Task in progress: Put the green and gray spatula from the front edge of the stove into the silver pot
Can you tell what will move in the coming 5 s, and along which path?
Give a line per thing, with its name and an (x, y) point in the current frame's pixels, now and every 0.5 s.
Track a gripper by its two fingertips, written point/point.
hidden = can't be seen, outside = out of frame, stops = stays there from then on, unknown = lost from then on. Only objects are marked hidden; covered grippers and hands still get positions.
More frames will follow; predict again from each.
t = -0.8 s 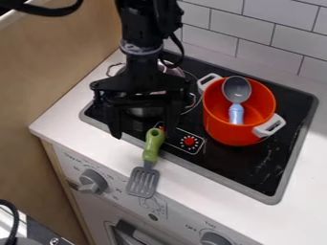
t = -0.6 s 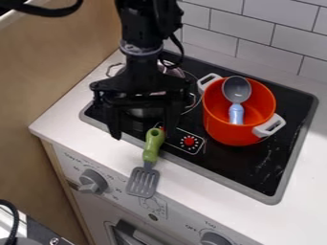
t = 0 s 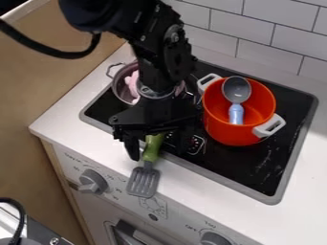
green and gray spatula: (148, 164) (168, 165) (158, 175) (156, 125) (156, 83) (157, 68) (159, 77) (161, 84) stops
black robot gripper: (135, 160)/(180, 155) (156, 156)/(180, 153) (147, 164)/(173, 163) (145, 112)/(174, 115) (147, 72)/(173, 76) (150, 59)/(173, 63) (146, 62)/(177, 67) (139, 61)/(181, 66) (142, 61)/(190, 60) (156, 67)/(209, 64) (165, 70)/(220, 70)

